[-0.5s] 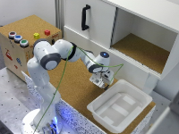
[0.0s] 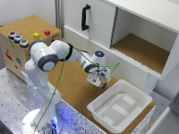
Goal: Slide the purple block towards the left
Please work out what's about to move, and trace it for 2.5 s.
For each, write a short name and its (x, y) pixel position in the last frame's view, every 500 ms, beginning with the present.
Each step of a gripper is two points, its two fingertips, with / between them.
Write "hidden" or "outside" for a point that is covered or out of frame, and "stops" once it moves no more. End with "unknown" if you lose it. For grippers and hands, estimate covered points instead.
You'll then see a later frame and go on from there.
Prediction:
gripper: (99, 79)/(99, 79) (96, 77)/(96, 77) (90, 75)/(90, 75) (83, 71)/(83, 71) (79, 69)/(79, 69) (79, 66)/(79, 66)

